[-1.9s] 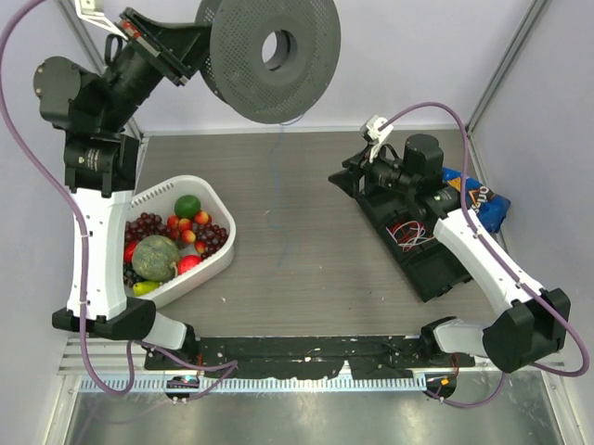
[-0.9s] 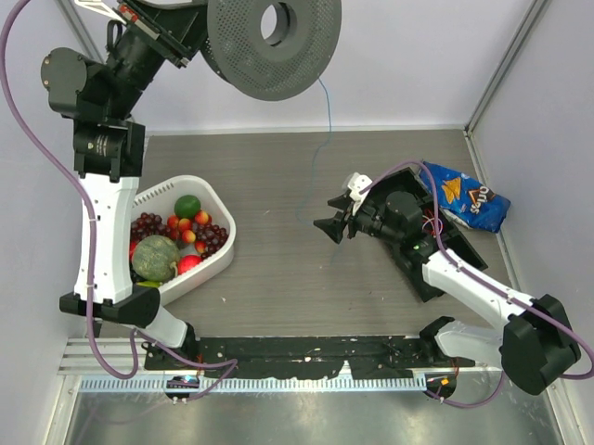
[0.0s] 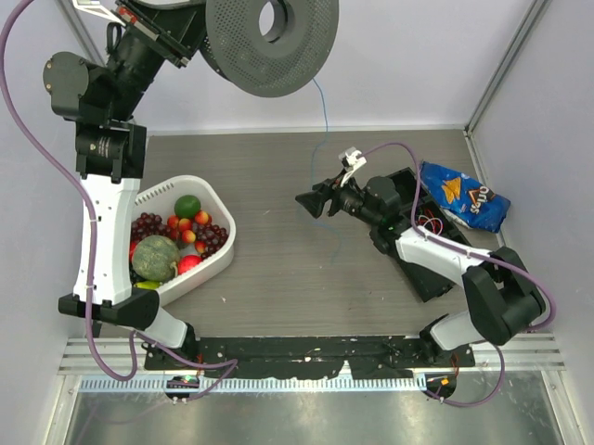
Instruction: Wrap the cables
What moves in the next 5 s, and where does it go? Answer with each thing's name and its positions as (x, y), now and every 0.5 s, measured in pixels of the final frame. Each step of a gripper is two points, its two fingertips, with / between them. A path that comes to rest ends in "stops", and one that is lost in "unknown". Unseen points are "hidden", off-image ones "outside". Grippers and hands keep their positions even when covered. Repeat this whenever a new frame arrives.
gray perforated spool: (266, 23) (265, 23) (260, 36) (276, 105) (271, 155) (280, 196) (288, 221) (290, 204) (274, 128) (252, 91) (255, 97)
thin blue cable: (327, 125) (324, 125) (329, 125) (314, 148) (297, 186) (295, 184) (314, 171) (330, 154) (330, 126) (301, 122) (279, 140)
robot's left gripper: outside outside (215, 19)/(215, 19) (248, 91)/(249, 91) (248, 130)/(248, 130) (275, 183)/(275, 183) (281, 197)/(281, 197) (275, 181)/(275, 181) (240, 108)/(240, 108) (212, 79)/(212, 78) (220, 83)/(221, 83)
robot's right gripper: (298, 196)/(313, 186) (299, 191)/(312, 185) (304, 195)/(304, 195) (317, 227)/(317, 226) (325, 230)/(325, 230) (321, 172)/(321, 172) (364, 114)/(364, 114) (389, 119)/(389, 119) (379, 144)/(379, 144) (340, 164)/(340, 164) (297, 196)/(297, 196)

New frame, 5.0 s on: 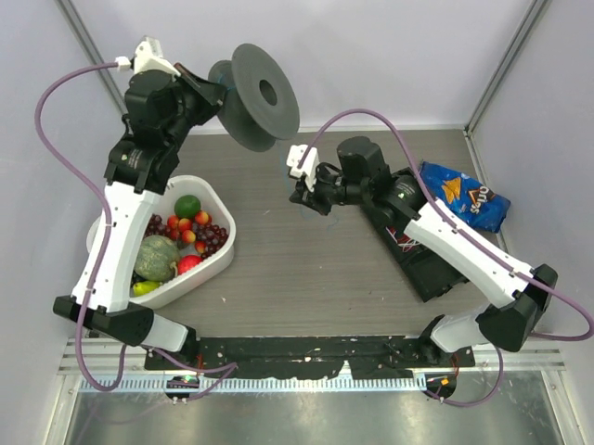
gray perforated spool: (255, 98) (279, 172) (289, 188) (289, 209) (292, 204) (289, 202) (297, 183) (304, 154) stops
thin blue cable: (277, 142) (282, 172) (293, 182) (298, 192) (307, 188) (299, 196) (307, 186) (309, 161) stops
robot's left gripper: (222, 86)/(223, 86) (259, 148)/(260, 148) (278, 165)/(278, 165) (284, 195)/(284, 196) (281, 161)/(282, 162) (268, 177)/(268, 177) (278, 148)/(278, 148) (279, 120)/(279, 120) (279, 114)/(279, 114) (280, 116)/(281, 116) (281, 120)/(281, 120)
robot's right gripper: (293, 197)/(293, 197) (292, 170)/(292, 170) (303, 158)/(303, 158) (330, 141)/(333, 132) (365, 138)/(383, 114) (375, 156)/(394, 140) (364, 185)/(380, 170) (362, 199)/(376, 181) (361, 213)/(372, 194) (355, 211)/(362, 194) (347, 207)/(348, 205)

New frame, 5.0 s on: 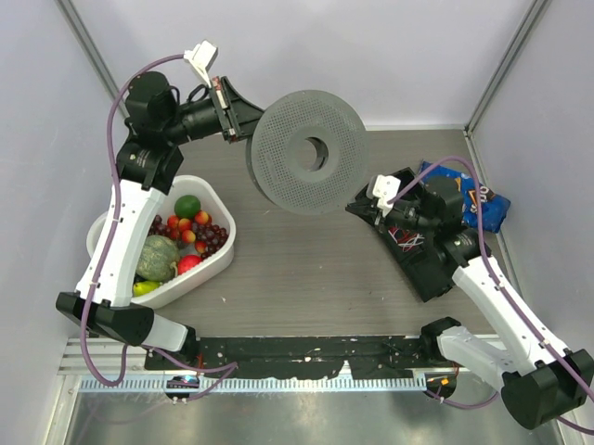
gray perforated spool: (307, 152) (287, 120) (271, 118) (276, 128) (287, 147) (297, 192) (298, 211) (292, 217) (297, 202) stops
thin blue cable: (313, 159) (298, 134) (284, 131) (282, 140) (285, 155) (296, 192) (295, 206) (293, 209) (297, 202) stops
robot's left gripper: (281, 120)/(281, 120) (247, 93)/(247, 92) (233, 101)/(233, 100) (239, 110)/(240, 110) (264, 128)/(264, 128) (282, 174)/(283, 173) (290, 185)/(290, 185) (287, 193)/(288, 194) (288, 187)/(289, 188) (292, 192)/(292, 193) (293, 190)/(294, 191)
robot's right gripper: (347, 207)/(347, 206) (358, 215)/(358, 215) (356, 217)/(356, 217) (326, 221)/(326, 221) (296, 230)/(296, 230) (303, 183)/(303, 183) (308, 177)/(308, 177) (323, 181)/(323, 180) (330, 186)/(330, 186) (328, 191)/(328, 191) (328, 191)/(328, 190)

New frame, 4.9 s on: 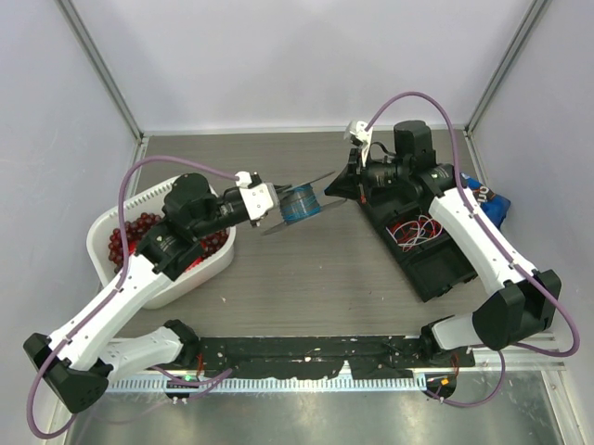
gray perforated spool: (299, 204) (299, 203) (300, 201) (300, 198) (295, 195) (297, 172) (305, 145) (316, 142) (326, 143) (328, 139) (325, 132)
thin blue cable: (299, 204) (299, 203) (300, 201) (300, 198) (296, 196) (297, 170) (303, 142) (314, 139) (323, 142) (326, 138) (323, 131)
robot's left gripper: (293, 189)/(294, 191) (294, 189)/(294, 190) (296, 186)/(297, 187) (297, 184)/(297, 185) (295, 181)/(295, 182) (292, 157)/(292, 158) (292, 120)/(293, 120) (299, 110)/(300, 111) (305, 112)/(306, 113) (307, 108)/(307, 109) (301, 100)/(302, 101)
robot's right gripper: (328, 190)/(328, 190) (328, 190)/(328, 190) (330, 189)/(330, 189) (338, 190)/(340, 186) (343, 190)/(348, 182) (359, 180)/(372, 166) (362, 184)/(381, 165) (361, 219)/(376, 195) (356, 227)/(366, 201) (348, 230)/(355, 209) (346, 220)/(348, 214)

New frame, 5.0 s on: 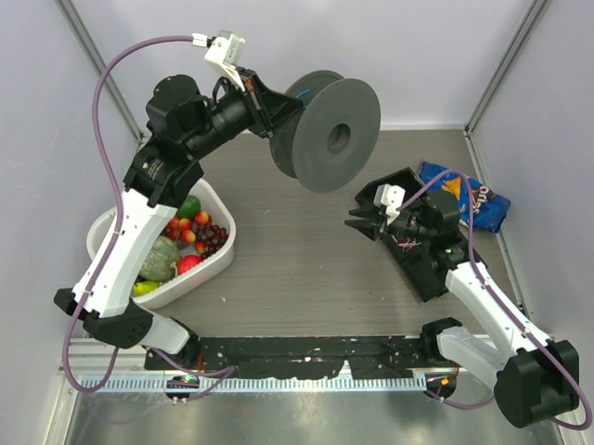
gray perforated spool: (325, 132) (326, 133) (328, 134) (324, 133) (304, 143) (298, 165) (292, 187) (293, 193) (302, 179) (297, 163) (297, 156)
thin blue cable: (323, 131) (324, 132) (326, 133) (322, 132) (302, 142) (297, 163) (292, 183) (294, 194) (302, 182) (301, 165) (300, 159)
robot's left gripper: (300, 99)/(301, 100) (299, 100)/(300, 100) (301, 102)/(302, 102) (297, 101)/(298, 101) (285, 124)/(286, 124) (292, 159)/(293, 159) (287, 165)/(288, 166) (291, 173)/(292, 174) (297, 172)/(298, 173) (304, 161)/(304, 162) (310, 158)/(310, 158)
robot's right gripper: (346, 221)/(348, 212) (346, 219)/(350, 207) (346, 214)/(349, 207) (343, 214)/(343, 214) (331, 212)/(331, 212) (318, 185)/(318, 185) (314, 172)/(314, 172) (315, 173)/(315, 173) (322, 174)/(322, 174) (321, 159)/(321, 159) (317, 161)/(317, 161)

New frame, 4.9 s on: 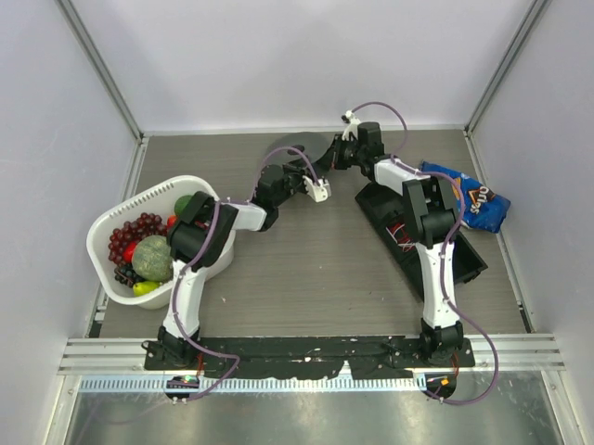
gray perforated spool: (297, 158) (298, 141) (293, 139) stops
thin blue cable: (300, 160) (299, 146) (295, 145) stops
robot's left gripper: (309, 159)/(310, 160) (311, 146)/(311, 147) (312, 155)/(314, 167) (310, 171)/(313, 187) (300, 137)/(311, 154) (284, 112)/(301, 125) (281, 114)/(299, 126) (279, 116)/(301, 131) (268, 98)/(297, 116) (230, 139)/(259, 148) (199, 184)/(232, 188)
robot's right gripper: (317, 162)/(317, 162) (316, 147)/(316, 147) (316, 146)/(316, 146) (317, 143)/(317, 143) (320, 138)/(320, 138) (321, 140)/(322, 140) (321, 141)/(326, 141) (322, 141)/(335, 141) (352, 104)/(374, 103) (387, 103)/(414, 99) (382, 185)/(407, 182)

